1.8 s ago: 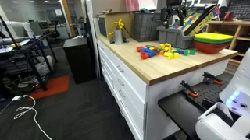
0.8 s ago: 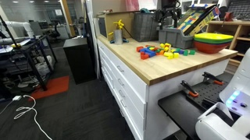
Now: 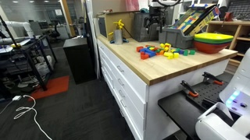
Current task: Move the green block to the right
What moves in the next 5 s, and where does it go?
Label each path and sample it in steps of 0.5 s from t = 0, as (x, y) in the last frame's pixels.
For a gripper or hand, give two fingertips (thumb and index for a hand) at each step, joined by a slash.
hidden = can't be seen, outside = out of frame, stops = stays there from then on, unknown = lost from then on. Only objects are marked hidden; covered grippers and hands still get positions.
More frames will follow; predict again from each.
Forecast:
small green block: (149, 47) (149, 47) (149, 47) (149, 47) (149, 47) (149, 47) (149, 47) (149, 47) (149, 47) (148, 45) (147, 41)
gripper: (160, 33)/(149, 34) (155, 37)/(144, 38) (149, 41)/(139, 41) (146, 40)/(137, 41) (148, 40)/(139, 41) (151, 42)/(142, 43) (153, 44)/(144, 45) (151, 47)/(145, 47) (150, 48)/(147, 48) (149, 46)/(146, 46) (148, 40)/(145, 40)

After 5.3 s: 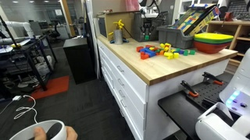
small green block: (147, 38) (150, 36) (154, 38) (156, 41) (157, 44) stops
human hand: (38, 128)/(67, 127) (72, 116)/(91, 116) (93, 114)/(108, 114) (95, 124)/(109, 122) (83, 138)/(95, 131) outside outside outside outside outside outside
gripper: (148, 38)/(145, 38) (151, 35)/(148, 36) (155, 37)/(152, 38) (158, 40)/(155, 41) (158, 43)/(151, 44) (145, 43)/(136, 45) (140, 41)/(131, 44) (144, 42)/(135, 45) (148, 45)/(138, 48) (155, 50)/(145, 53) (174, 57)/(161, 59)

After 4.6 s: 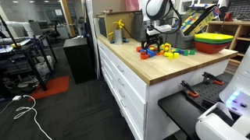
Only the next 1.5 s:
gripper: (158, 51)/(147, 54) (177, 57)/(165, 59) (187, 44)/(174, 47) (211, 28)/(198, 31)

